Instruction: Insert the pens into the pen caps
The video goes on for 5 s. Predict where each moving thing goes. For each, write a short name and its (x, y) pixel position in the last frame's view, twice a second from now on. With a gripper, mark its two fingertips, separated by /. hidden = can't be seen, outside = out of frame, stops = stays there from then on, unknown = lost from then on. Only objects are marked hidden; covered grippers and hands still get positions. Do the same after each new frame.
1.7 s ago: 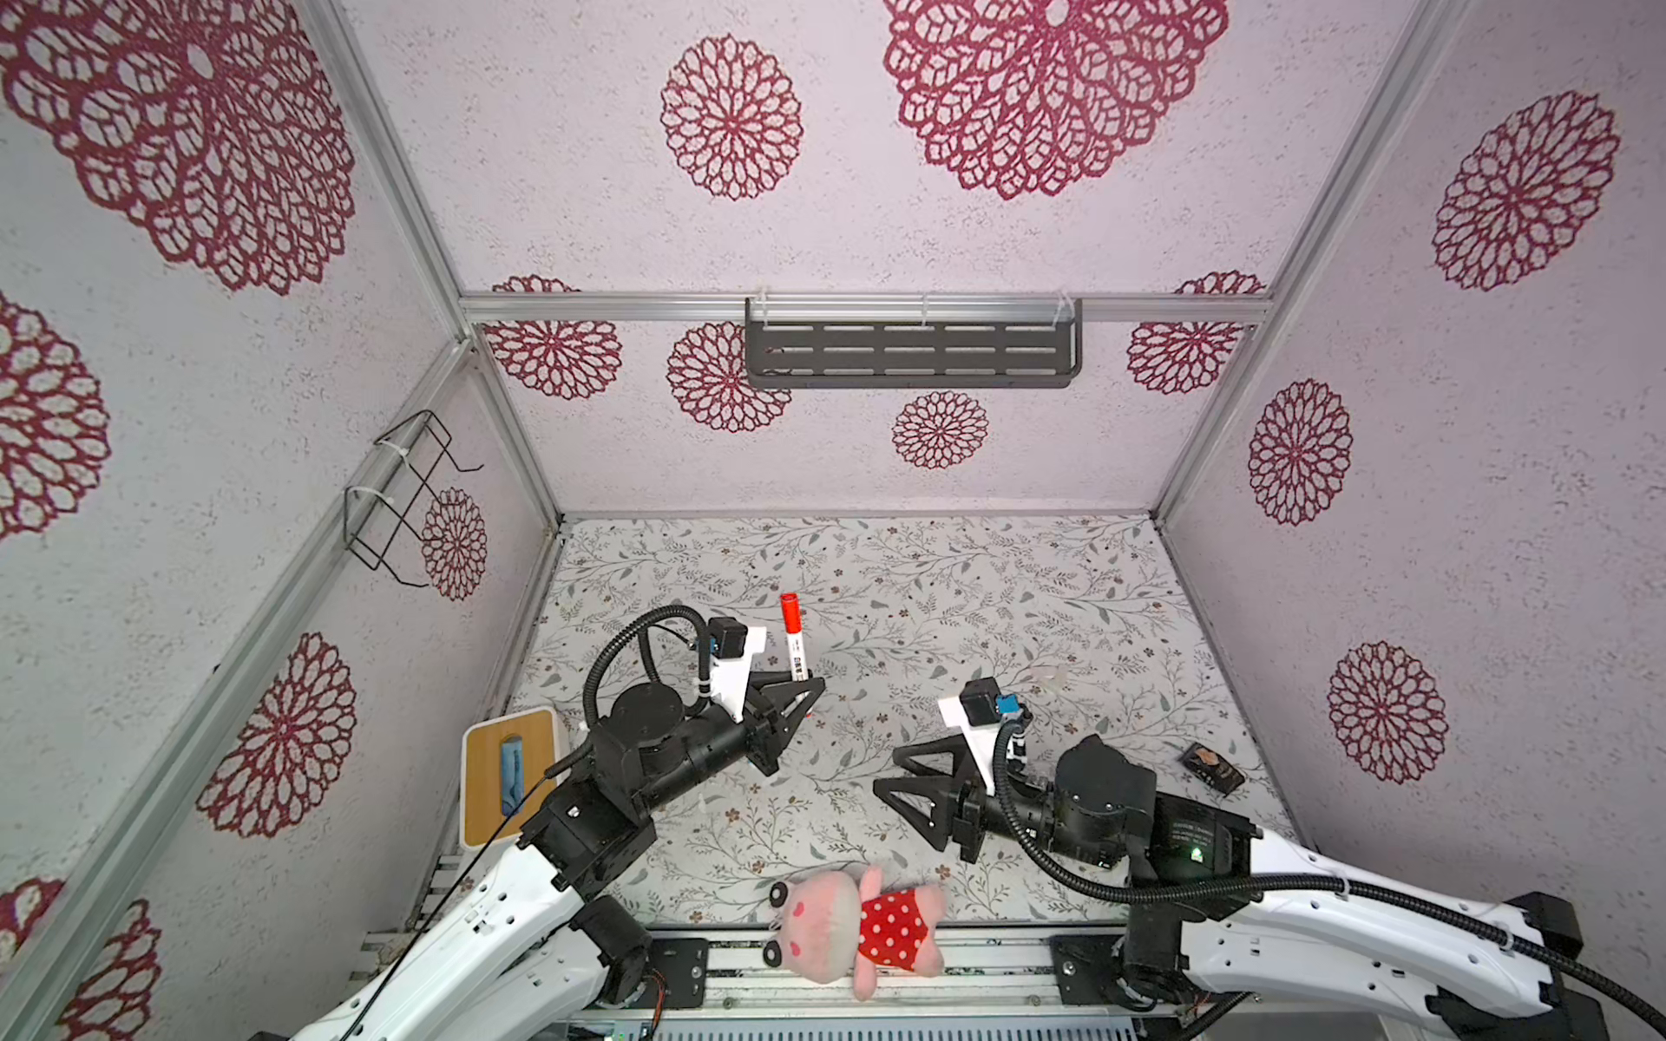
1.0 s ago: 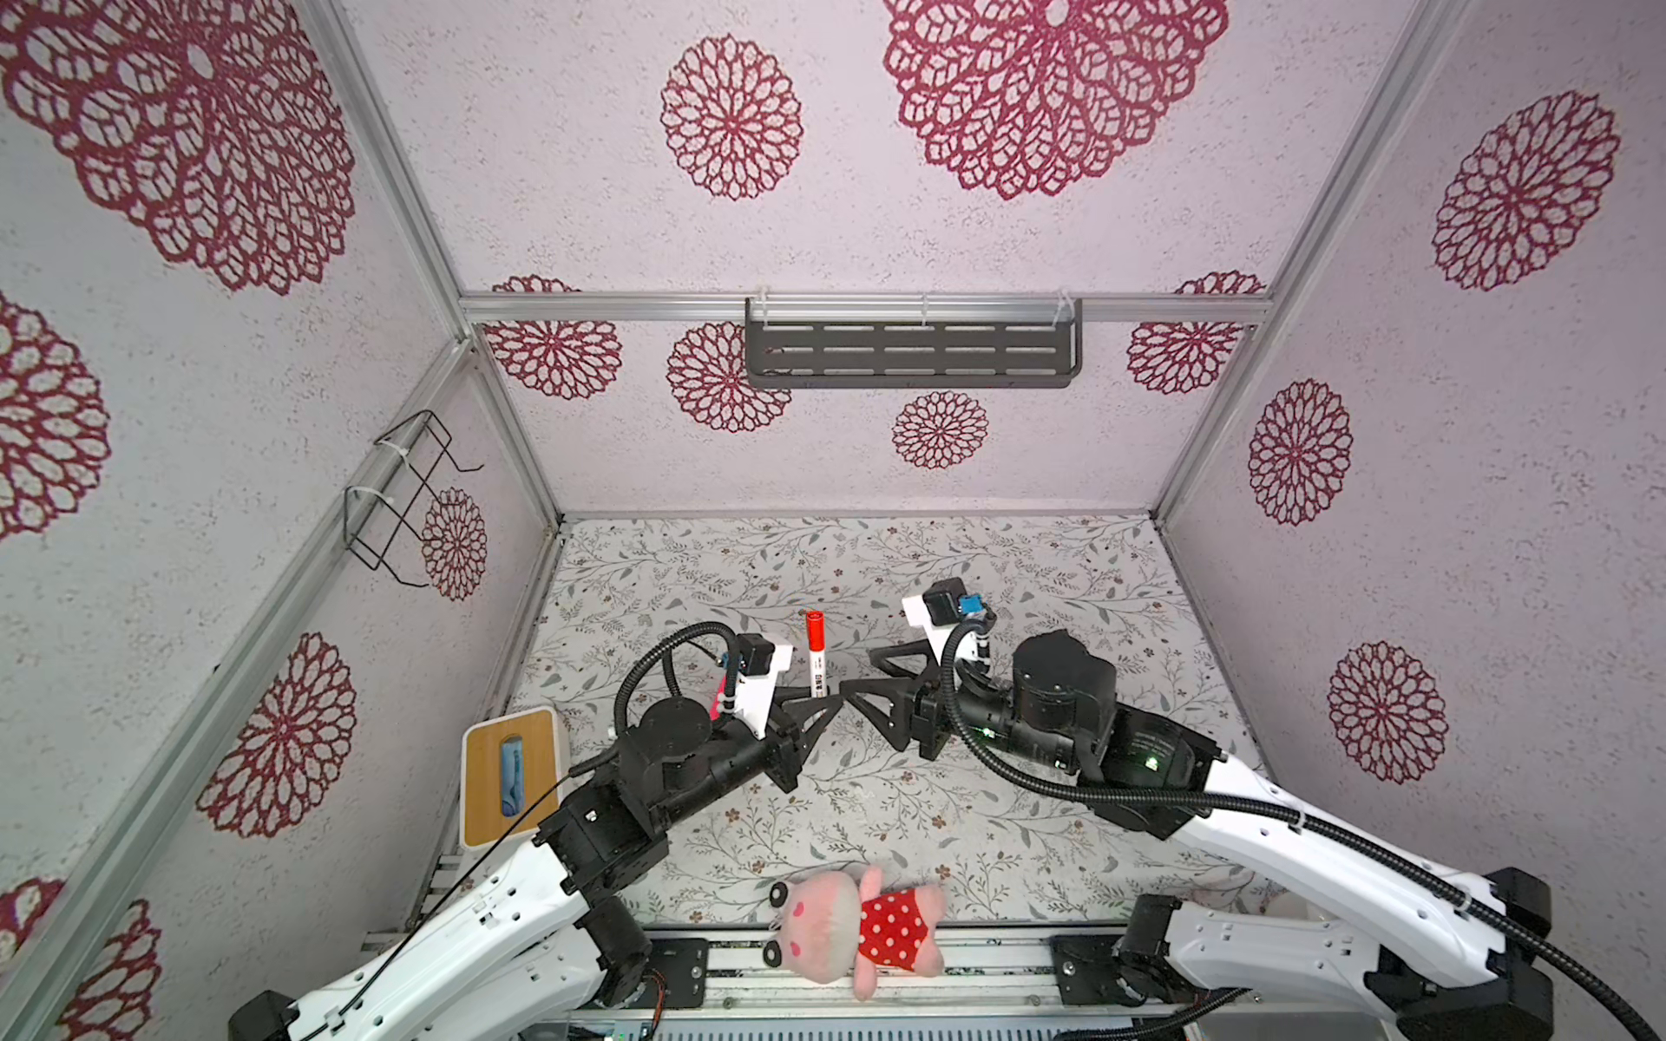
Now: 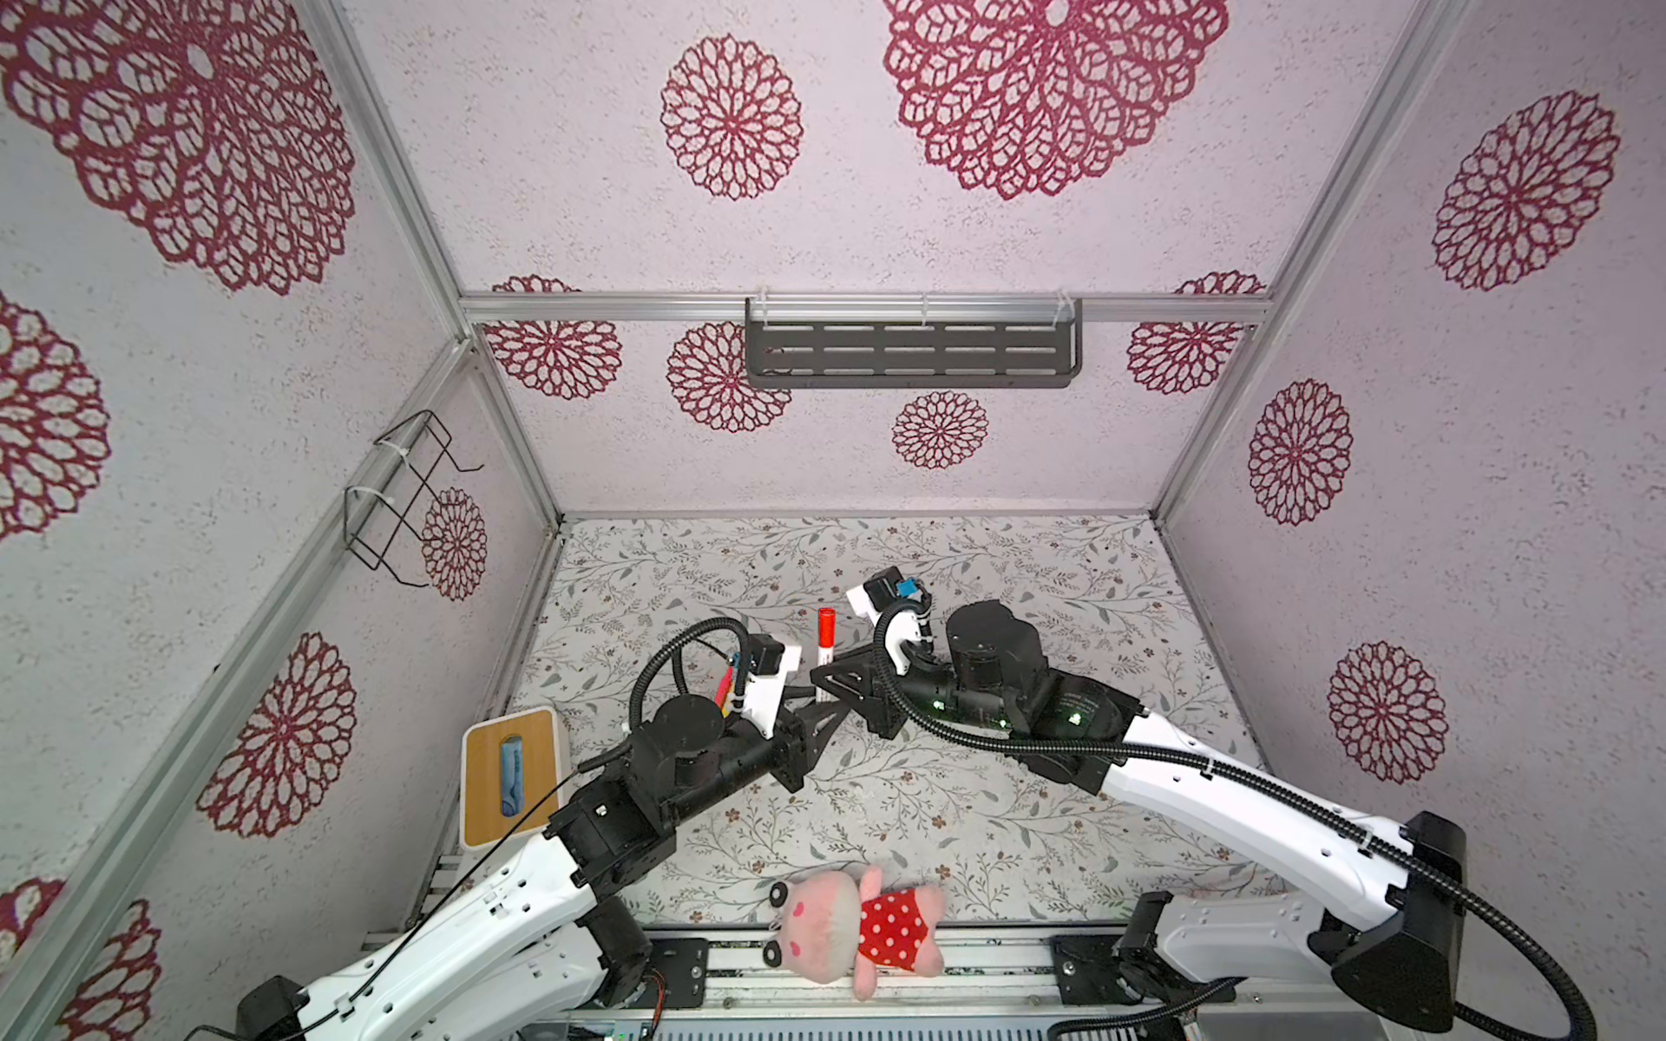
white marker with red cap: (825, 653) (890, 622) (923, 612) (933, 616) (962, 615) (966, 614) (966, 612) (954, 615) (942, 617) (960, 617) (957, 617)
robot's left gripper: (830, 693)/(849, 707) (795, 686)/(842, 712) (785, 697)/(833, 720) (776, 703)/(824, 726) (773, 706)/(821, 729) (774, 706)/(821, 729) (776, 707)/(823, 730) (775, 707)/(823, 729) (755, 712)/(808, 728) (728, 713)/(780, 715) (728, 730)/(776, 727)
robot's right gripper: (816, 671)/(821, 667) (884, 631)/(890, 629) (929, 606)/(937, 606) (929, 611)/(936, 610) (958, 604)/(966, 603) (960, 609)/(967, 609) (968, 606)/(975, 606) (956, 607)/(986, 605) (962, 591)/(995, 590) (953, 596)/(988, 595) (966, 547)/(1032, 553)

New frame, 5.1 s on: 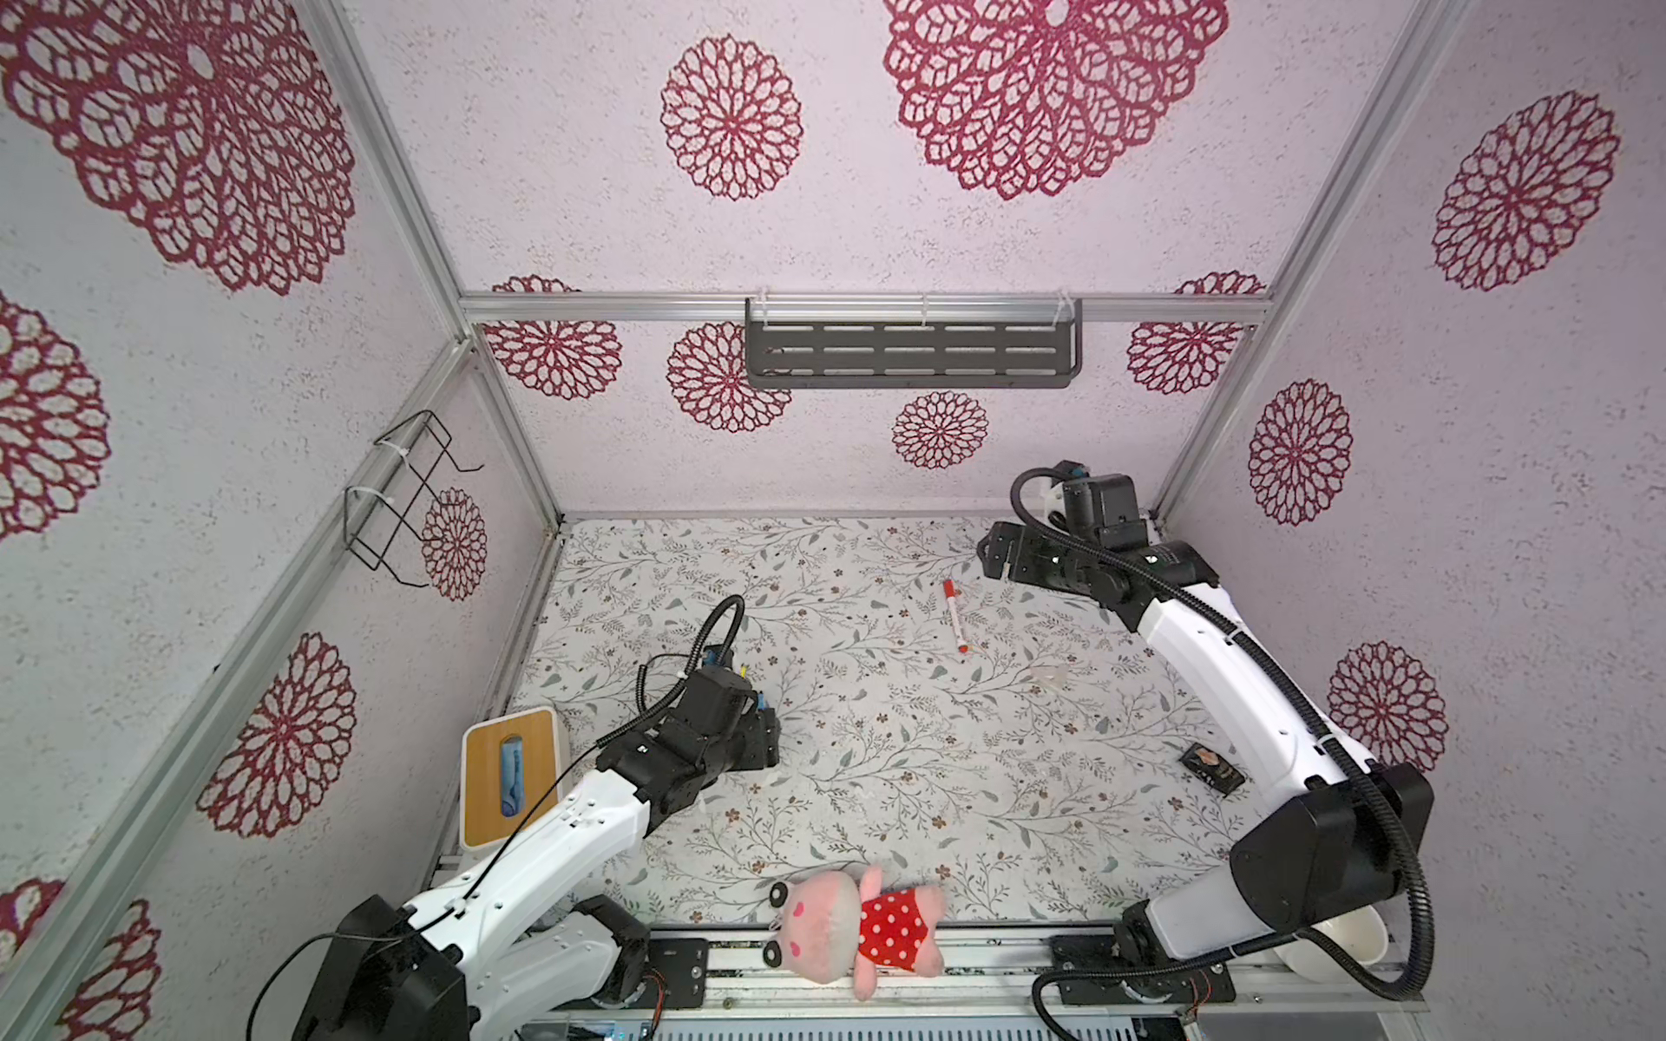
blue pen: (760, 723) hidden hidden hidden hidden hidden hidden hidden (785, 704) (809, 701) (826, 702)
robot's left gripper: (728, 731)/(776, 727) (730, 730)/(773, 726) (740, 732)/(777, 728) (746, 737)/(780, 734) (748, 741)/(778, 738) (746, 744)/(773, 741) (756, 742)/(763, 741) (760, 732)/(767, 732) (778, 723)/(785, 723) (809, 714)/(816, 715) (822, 719)/(828, 721)
robot's right gripper: (980, 547)/(1042, 560) (988, 571)/(1024, 601) (997, 568)/(1034, 596) (1006, 584)/(1047, 615) (1010, 587)/(1052, 612) (1011, 592)/(1053, 617) (1015, 593)/(1059, 618) (1013, 607)/(1056, 632) (934, 671)/(976, 671) (866, 704)/(899, 697) (828, 687)/(854, 681)

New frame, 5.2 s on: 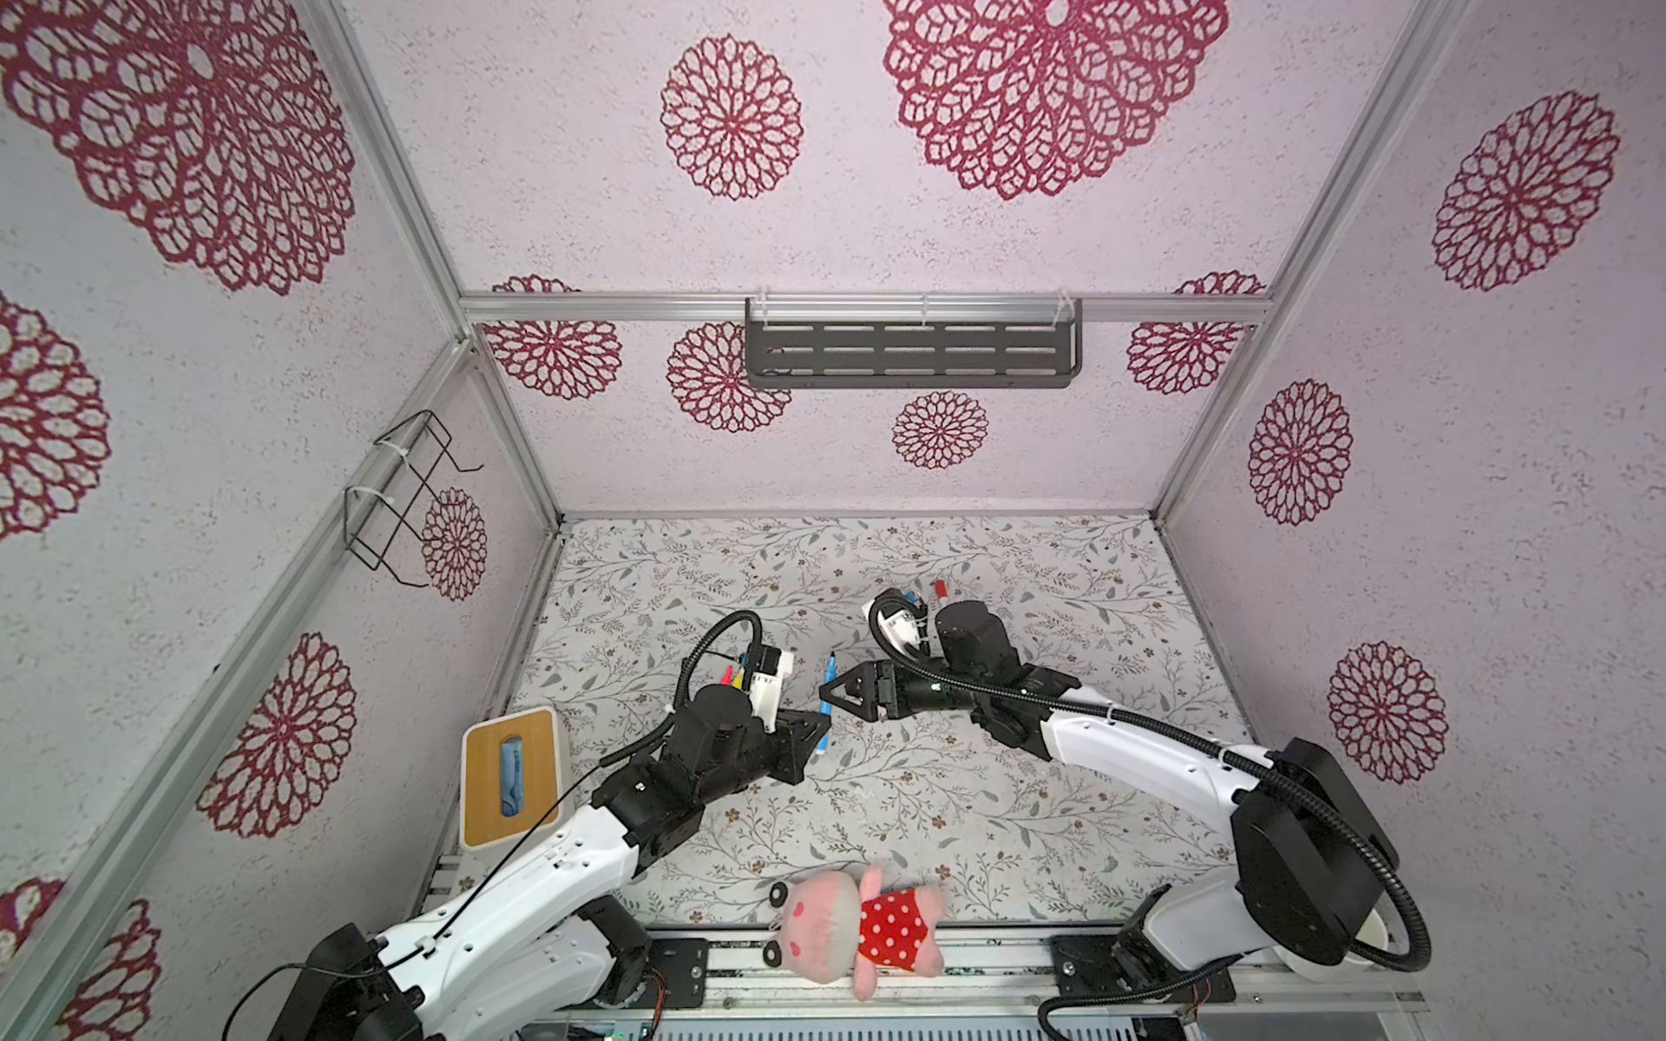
robot's right gripper: (821, 692)/(845, 687) (814, 693)/(828, 690) (814, 693)/(819, 693) (814, 693)/(819, 693) (813, 698)/(817, 697) (810, 704)/(814, 703) (808, 701)/(812, 699) (806, 698)/(811, 697) (806, 683)/(827, 675) (927, 628)/(966, 631) (1024, 650)/(1067, 663)

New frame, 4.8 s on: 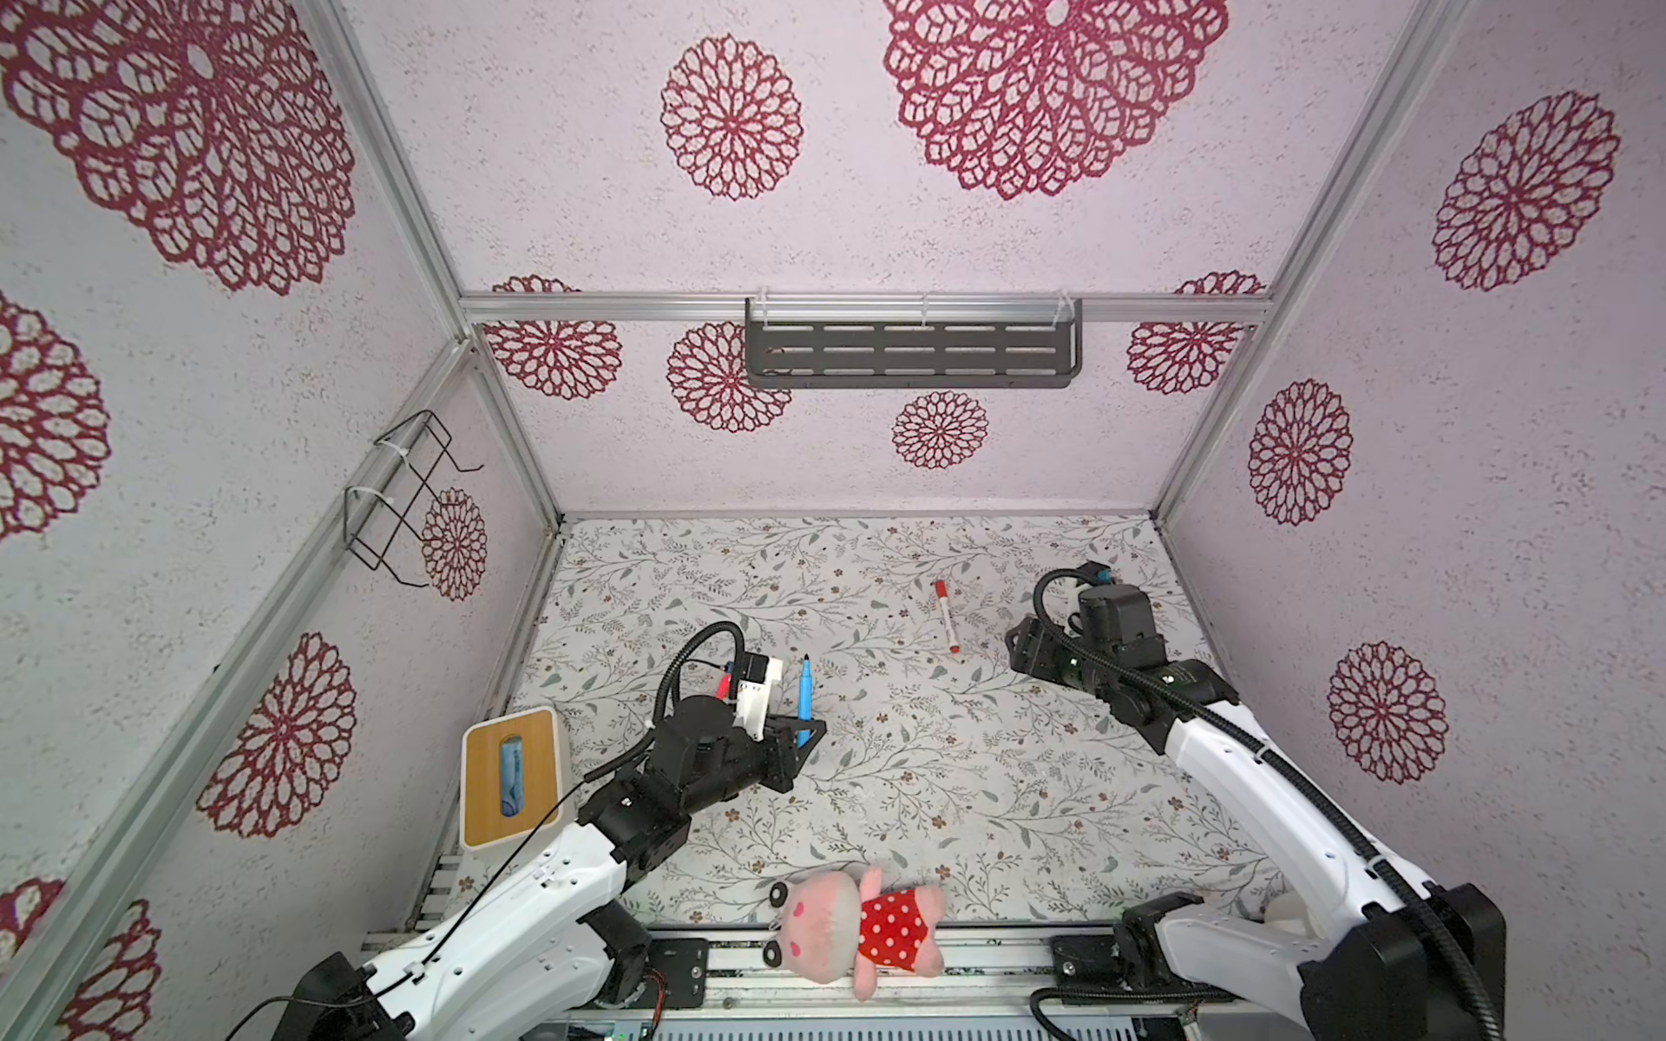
robot's right gripper: (1009, 637)/(1055, 650) (1028, 663)/(1068, 676) (1020, 662)/(1058, 672) (1017, 663)/(1054, 673) (1018, 667)/(1055, 676) (1018, 673)/(1056, 681) (1021, 681)/(1053, 688) (1032, 686)/(1052, 690) (1027, 692)/(1035, 692) (983, 718)/(993, 714) (977, 735)/(996, 724)

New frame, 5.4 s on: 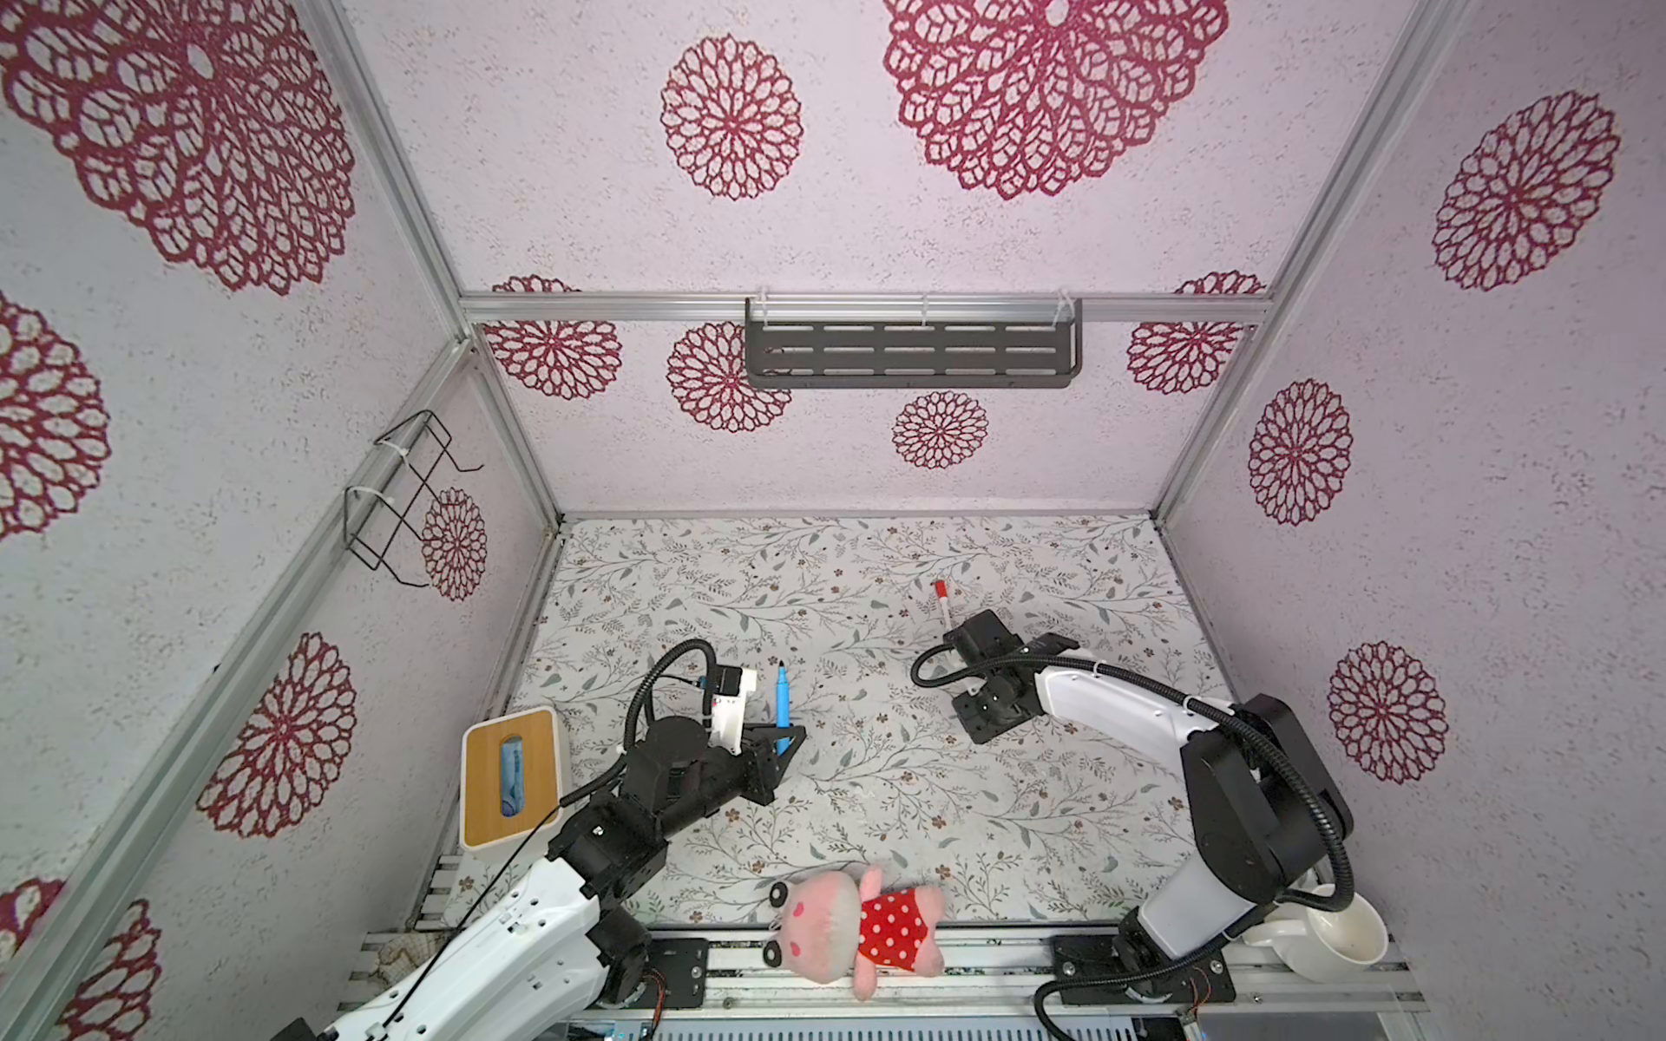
robot's right gripper: (973, 725)/(995, 713) (976, 734)/(999, 723) (990, 727)/(1013, 717) (997, 713)/(1021, 704) (999, 704)/(1022, 696) (974, 688)/(1012, 687) (970, 697)/(999, 700) (973, 699)/(994, 701) (975, 699)/(987, 701) (979, 702)/(987, 703) (974, 667)/(982, 668)

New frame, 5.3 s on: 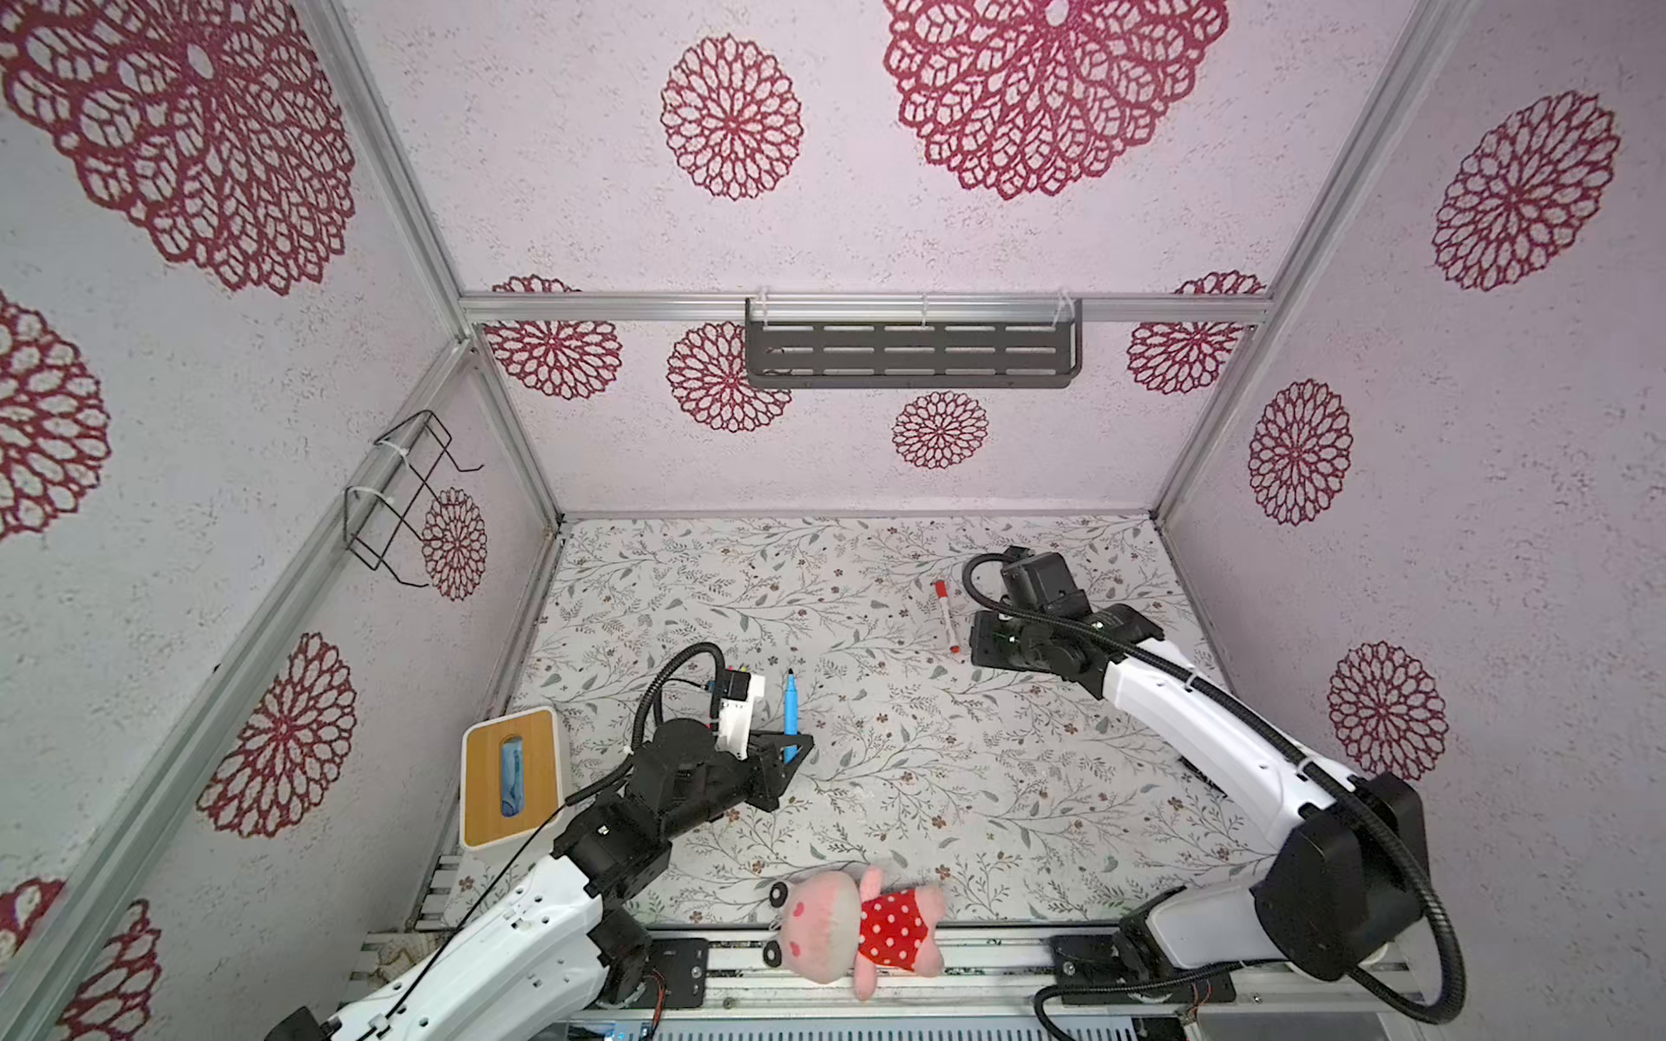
blue pen: (789, 716) (828, 731) (867, 736) (883, 732) (887, 731) (886, 729) stops
robot's left gripper: (803, 741)/(812, 743) (830, 753)/(838, 757) (879, 762)/(886, 767) (895, 758)/(902, 764) (899, 759)/(906, 765) (896, 753)/(903, 759) stops
robot's right gripper: (975, 641)/(982, 642) (959, 623)/(965, 624) (937, 611)/(941, 610) (916, 629)/(920, 627) (900, 639)/(903, 637) (889, 646)/(893, 644) (885, 654)/(889, 652) (881, 667)/(884, 664) (880, 668)/(883, 665) (878, 676)/(880, 672) (862, 680)/(865, 675)

